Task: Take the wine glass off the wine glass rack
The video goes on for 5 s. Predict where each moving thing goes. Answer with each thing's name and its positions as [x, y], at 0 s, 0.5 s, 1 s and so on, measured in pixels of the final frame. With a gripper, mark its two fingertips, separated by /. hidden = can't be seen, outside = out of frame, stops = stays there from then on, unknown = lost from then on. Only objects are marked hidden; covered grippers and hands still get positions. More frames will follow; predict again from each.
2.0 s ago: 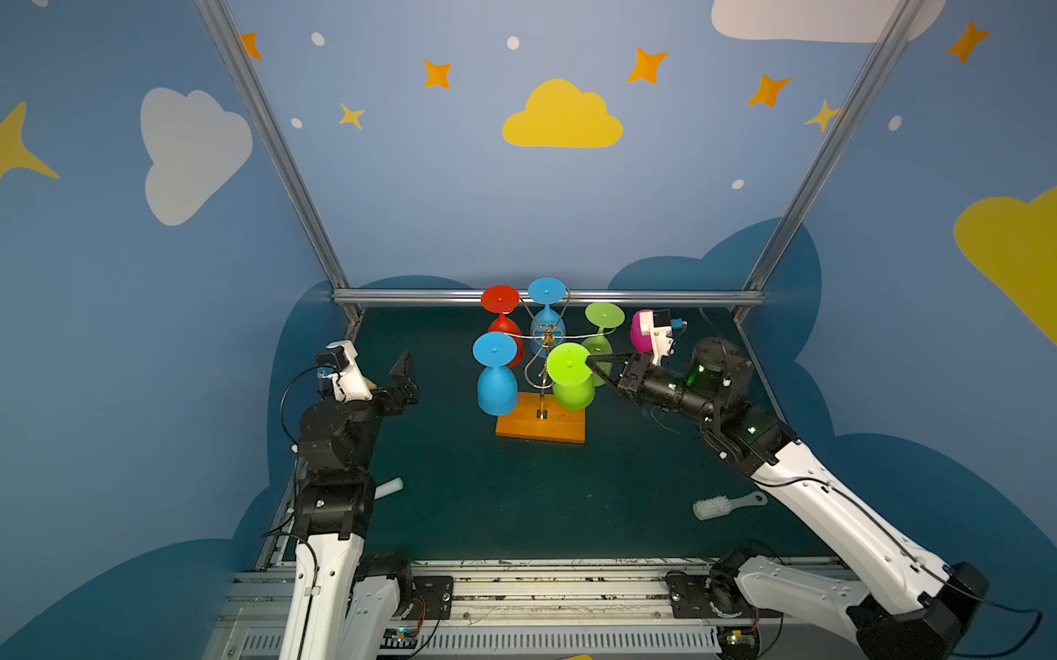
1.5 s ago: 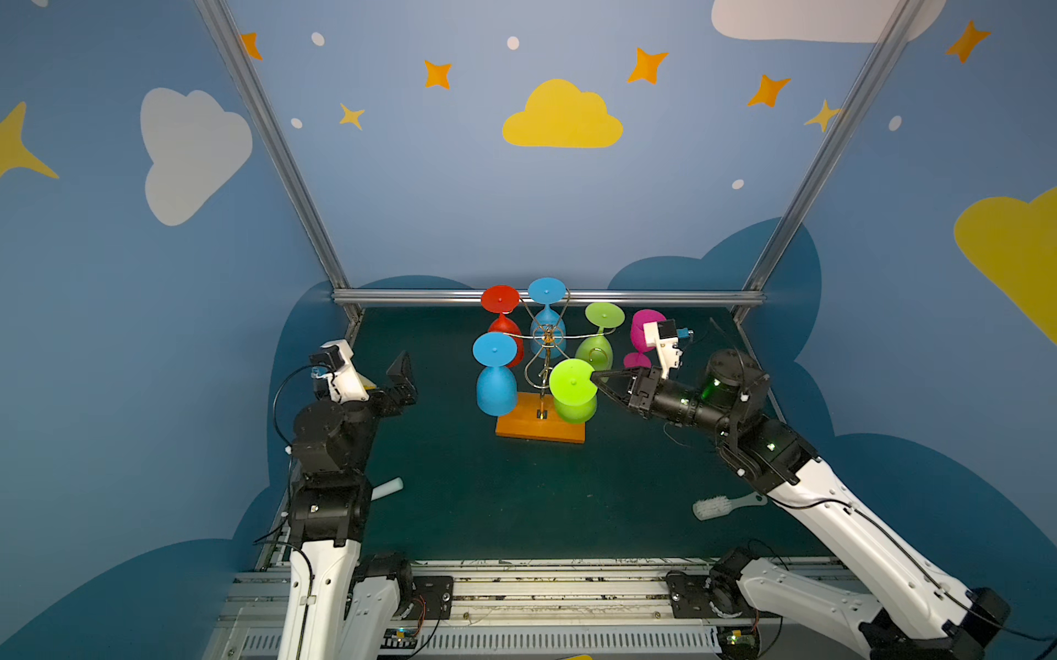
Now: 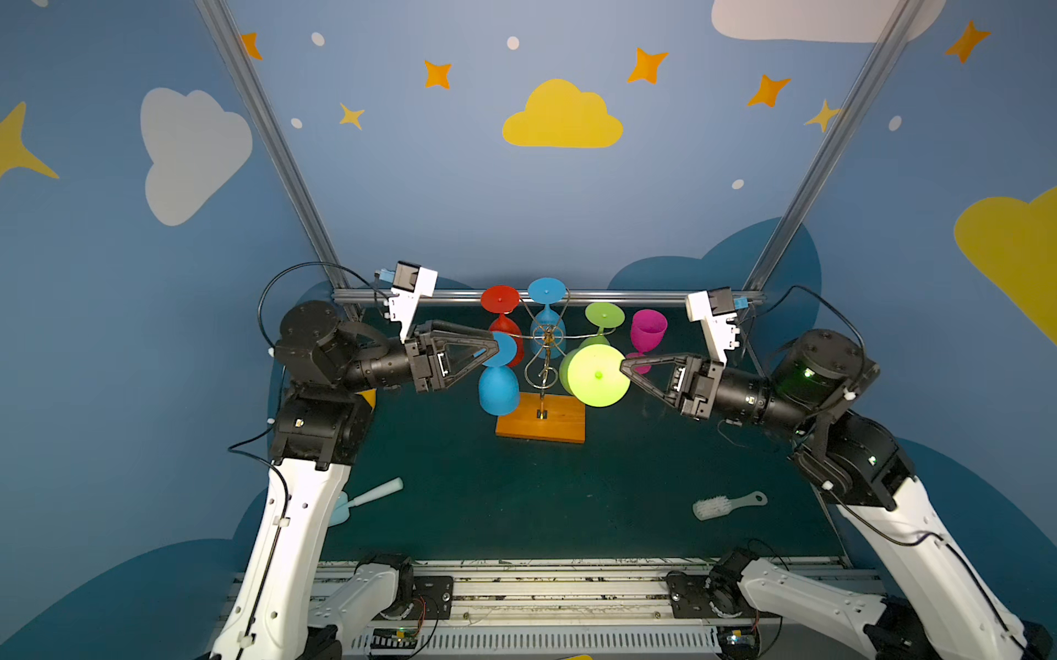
green wine glass: [595, 376] [581, 355] [575, 351] [572, 348] [561, 334] [552, 327] [549, 328] [548, 326] [548, 325] [563, 318] [581, 310]
left gripper: [497, 342]/[497, 350] [530, 340]/[530, 348] [553, 346]/[553, 353] [561, 346]/[561, 352] [546, 335]/[546, 340] [534, 328]/[534, 333] [531, 328]/[531, 333] [530, 326]/[530, 331] [530, 325]/[530, 330] [522, 322]/[522, 329] [511, 319]/[511, 329]
right gripper: [621, 363]/[621, 368] [603, 342]/[603, 346] [596, 339]/[596, 344] [592, 337]/[592, 343] [628, 333]/[616, 354] [634, 319]/[609, 361] [601, 304]/[570, 357] [574, 293]/[558, 351] [561, 293]/[554, 354] [575, 296]/[561, 349] [597, 300]/[570, 343]

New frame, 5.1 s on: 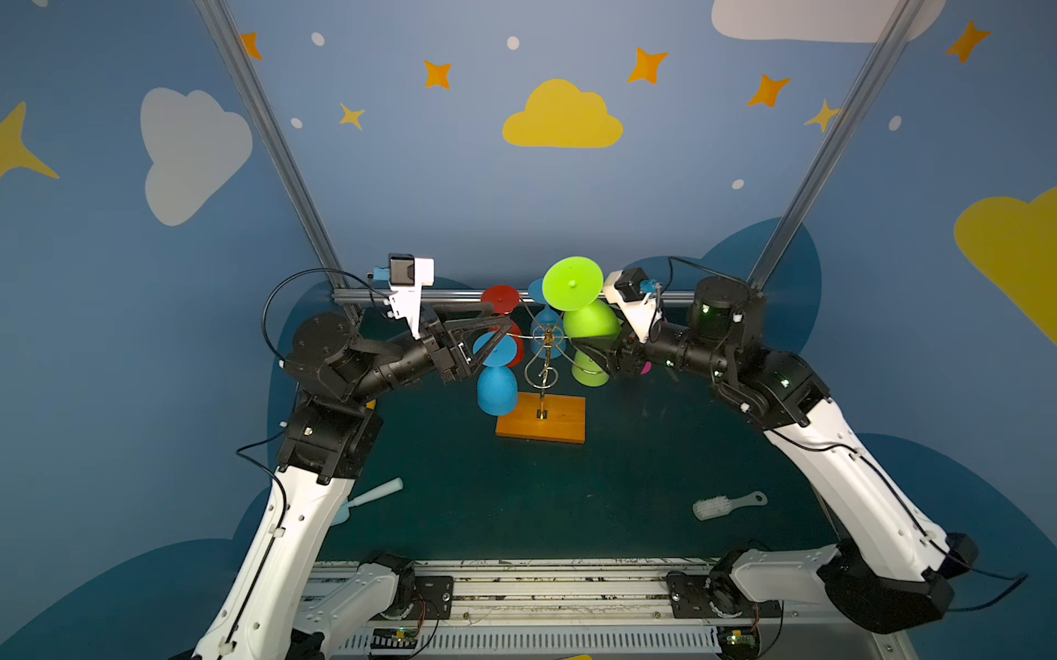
green wine glass: [585, 309] [601, 308] [586, 314] [572, 325] [563, 331] [561, 339] [552, 338] [545, 331] [545, 329] [545, 326] [596, 305]
left gripper: [509, 318]/[509, 328] [478, 292]/[507, 319] [506, 295]/[525, 325] [518, 291]/[535, 324] [526, 295]/[538, 316] [513, 303]/[520, 311] [487, 308]/[492, 311] [475, 308]/[482, 312] [473, 306]/[486, 313] [470, 303]/[490, 315] [456, 308]/[485, 318]
right gripper: [601, 300]/[571, 342] [623, 306]/[589, 341] [611, 313]/[576, 349] [598, 322]/[566, 358] [589, 328]/[559, 364] [590, 327]/[562, 362] [622, 322]/[597, 348] [638, 319]/[617, 333] [617, 321]/[603, 333] [595, 323]/[589, 333] [633, 310]/[630, 316]

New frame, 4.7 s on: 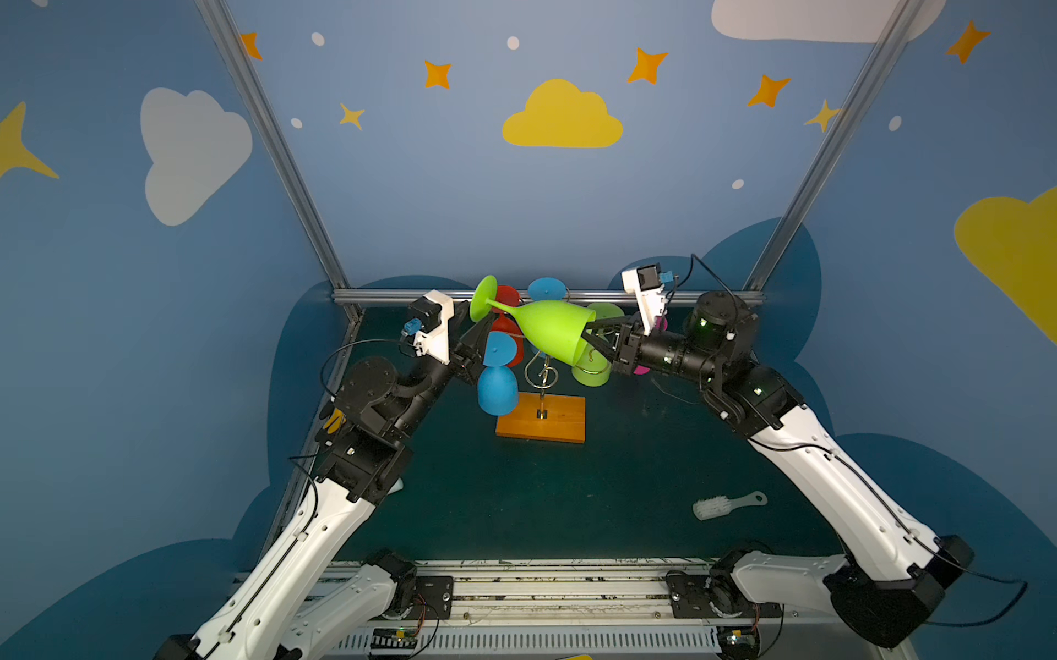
green wine glass: [545, 325] [629, 292] [691, 345] [680, 386] [685, 378] [689, 352] stops
left gripper: [469, 302]/[492, 315] [448, 312]/[481, 320] [413, 324]/[441, 321] [400, 338]/[417, 334] [396, 339]/[401, 336] stops
right gripper: [586, 323]/[583, 333] [664, 300]/[661, 305] [724, 350]/[721, 356] [701, 377]/[699, 384] [698, 358]/[696, 366] [698, 332]/[696, 339] [694, 324]/[692, 331] [693, 323]/[691, 330] [695, 323]/[693, 330] [703, 310]/[699, 319] [705, 307]/[697, 314]

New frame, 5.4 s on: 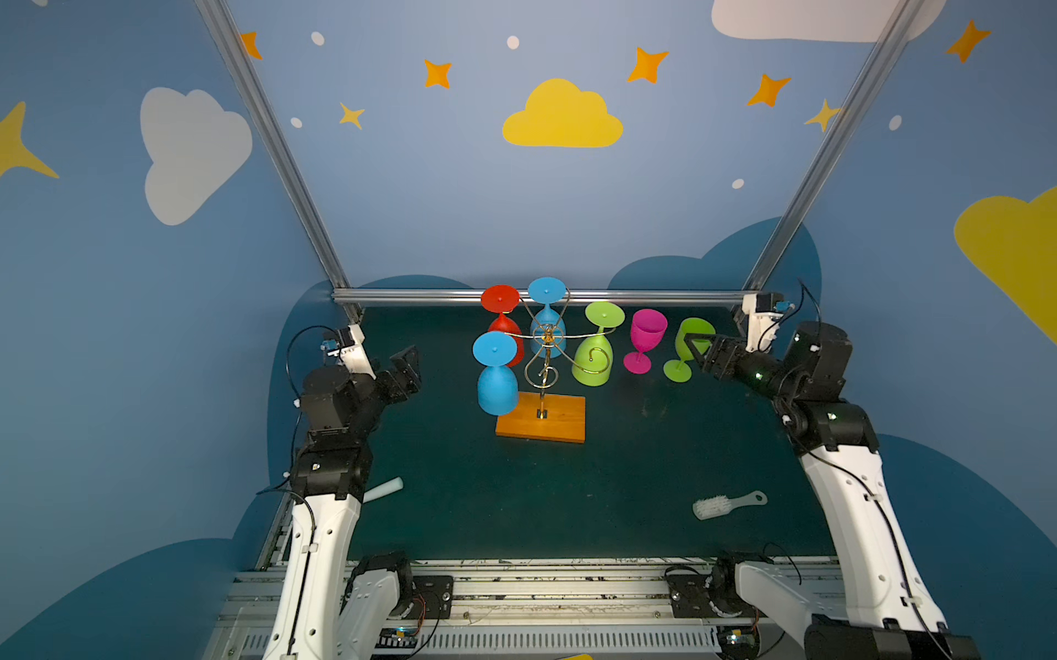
blue wine glass: [496, 376] [496, 376] [496, 376] [496, 376] [496, 376] [496, 376] [496, 376] [493, 373] [489, 364] [488, 358] [487, 354]
left gripper: [411, 345]/[416, 348] [431, 351]/[436, 358] [456, 356]/[459, 363] [472, 352]/[474, 359] [485, 346]/[485, 354] [487, 347]/[487, 353] [487, 348]/[487, 352] [486, 348]/[486, 351] [484, 346]/[484, 349] [477, 343]/[477, 347] [474, 341]/[474, 346]
right gripper: [694, 333]/[684, 338] [682, 351]/[676, 361] [674, 356]/[666, 366] [668, 361]/[668, 377] [665, 363]/[668, 382] stops

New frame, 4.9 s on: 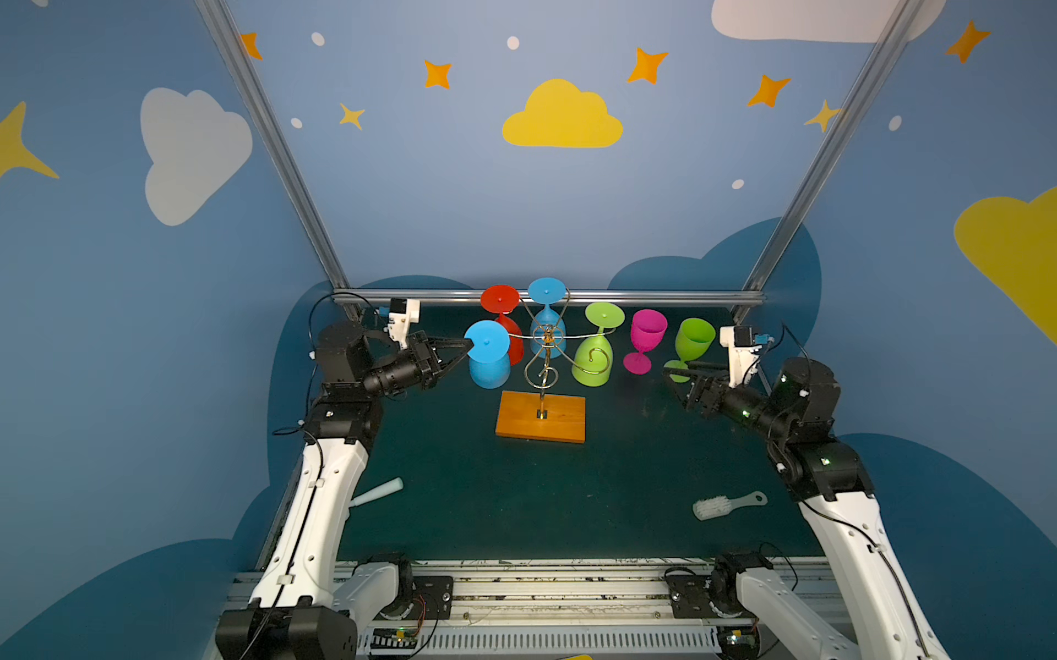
blue wine glass: [487, 355] [486, 354] [489, 349] [498, 347] [506, 348] [508, 356] [504, 368] [473, 376] [430, 351] [409, 303] [456, 280]
left gripper: [474, 342]/[474, 346] [474, 339]/[474, 344] [478, 334]/[478, 339] [487, 332]/[487, 337] [493, 335]/[493, 340] [495, 343]/[495, 348] [493, 354]/[493, 359] [461, 365]/[461, 370] [414, 345]/[415, 350] [389, 300]/[390, 305] [432, 273]/[433, 278]
right gripper: [664, 368]/[667, 386] [664, 369]/[667, 387] [664, 370]/[667, 389] [664, 371]/[667, 389] [664, 371]/[667, 389] [664, 372]/[667, 389] [664, 374]/[667, 389] [664, 375]/[667, 389] [666, 370]/[669, 386] [672, 355]/[671, 371] [677, 328]/[663, 346]

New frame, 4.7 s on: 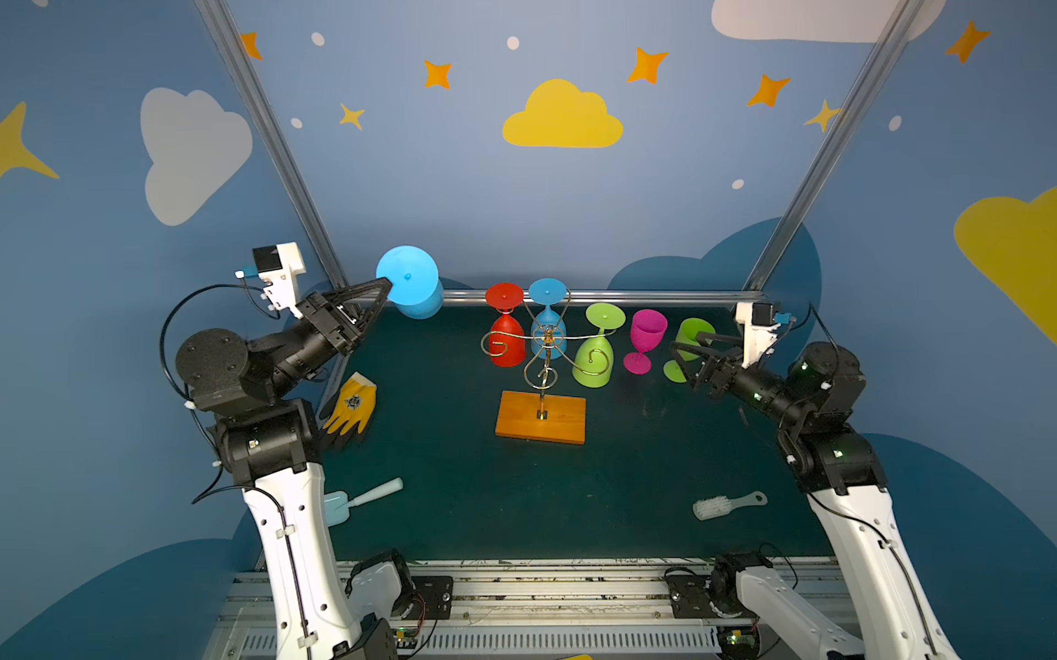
blue wine glass: [411, 282] [496, 279] [550, 290] [562, 298] [566, 300] [568, 300] [571, 299] [588, 300] [601, 309] [603, 319] [590, 327]
left gripper: [390, 280]/[391, 285] [469, 267]/[469, 272] [522, 277]/[522, 282] [534, 282]/[534, 287] [538, 284]/[538, 289] [540, 285]/[540, 290] [540, 281]/[540, 288] [538, 277]/[539, 292] [532, 278]/[546, 301] [545, 279]/[559, 307] [553, 282]/[566, 304]
right gripper: [676, 342]/[672, 355] [679, 317]/[656, 338] [641, 302]/[621, 343] [610, 293]/[585, 340] [586, 287]/[565, 337] [582, 287]/[553, 335] [586, 289]/[554, 332] [605, 295]/[570, 334] [621, 308]/[587, 343] [624, 320]/[590, 354] [613, 328]/[576, 360]

